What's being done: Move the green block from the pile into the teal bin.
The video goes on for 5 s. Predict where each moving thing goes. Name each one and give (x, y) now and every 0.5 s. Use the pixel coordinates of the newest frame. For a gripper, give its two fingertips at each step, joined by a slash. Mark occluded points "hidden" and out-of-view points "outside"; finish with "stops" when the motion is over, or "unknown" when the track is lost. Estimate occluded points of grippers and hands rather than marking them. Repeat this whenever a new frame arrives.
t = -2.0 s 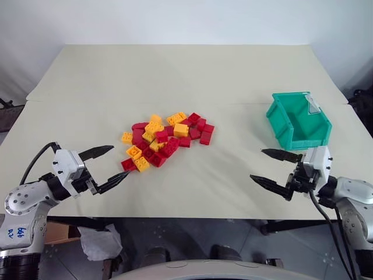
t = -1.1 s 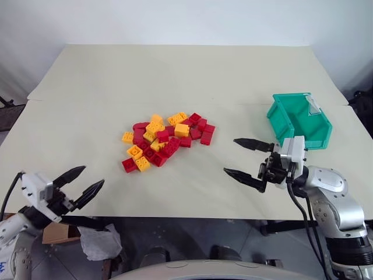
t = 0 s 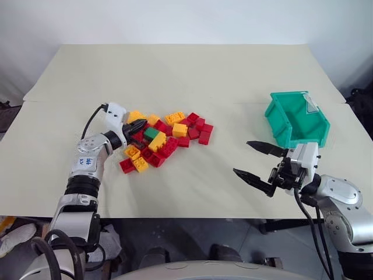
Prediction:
green block: (152, 134) (153, 134) (147, 134) (149, 135) (149, 134) (149, 134) (146, 134) (144, 134) stops
yellow stepped block: (136, 117) (136, 103) (131, 104) stops
left gripper: (147, 120)/(146, 123) (163, 148)/(162, 150) (156, 144)/(156, 146) (109, 141)/(121, 157) (123, 130)/(135, 152) (142, 117)/(149, 138) (145, 121)/(150, 139) (148, 125)/(151, 139) (143, 125)/(146, 138) (149, 131)/(151, 136) (143, 119)/(142, 144)
right gripper: (246, 142)/(233, 169) (245, 141)/(231, 168) (245, 139)/(230, 166) (239, 137)/(227, 165) (238, 138)/(226, 165) (240, 140)/(226, 167) (241, 140)/(227, 167) (243, 141)/(227, 167) (242, 142)/(227, 168) stops

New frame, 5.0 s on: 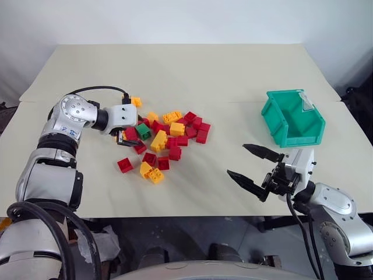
green block: (143, 131) (147, 131) (147, 130) (146, 131) (147, 131) (149, 131) (146, 134) (138, 131) (172, 118) (223, 157) (242, 170)
yellow stepped block: (132, 102) (136, 101) (135, 101) (134, 102) (136, 102) (138, 103) (129, 103) (128, 103) (140, 101) (136, 102) (134, 103)
long yellow block: (159, 141) (162, 140) (162, 140) (161, 140) (163, 140) (164, 140) (160, 143) (157, 143) (168, 141) (165, 142) (163, 142)
red curved block: (140, 124) (144, 123) (143, 123) (142, 123) (144, 123) (146, 123) (145, 122) (141, 121) (152, 120) (149, 121) (147, 121)
left gripper: (143, 119)/(142, 144) (146, 122)/(146, 142) (150, 120)/(153, 136) (145, 120)/(149, 134) (146, 127)/(147, 136) (155, 129)/(153, 134) (159, 136)/(156, 141) (143, 135)/(141, 139) (173, 113)/(177, 129) (224, 141)/(222, 162) (226, 148)/(223, 175)
right gripper: (242, 145)/(226, 170) (243, 145)/(227, 170) (243, 146)/(226, 170) (241, 147)/(224, 172) (238, 148)/(221, 172) (235, 146)/(218, 171) (235, 145)/(218, 169) (235, 145)/(218, 169) (255, 149)/(235, 172) (289, 162)/(264, 183) (291, 165)/(267, 185)

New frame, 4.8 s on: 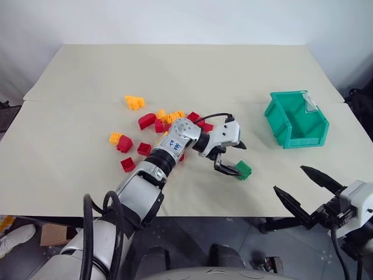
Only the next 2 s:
green block: (242, 170) (241, 170) (240, 170) (255, 151) (270, 126)
left gripper: (247, 148)/(242, 174) (195, 148)/(194, 176) (143, 148)/(146, 177) (150, 149)/(157, 176) (158, 138)/(169, 163)
right gripper: (300, 166)/(273, 187) (276, 162)/(257, 183) (252, 157)/(241, 180) (259, 145)/(246, 161) (275, 125)/(262, 134)

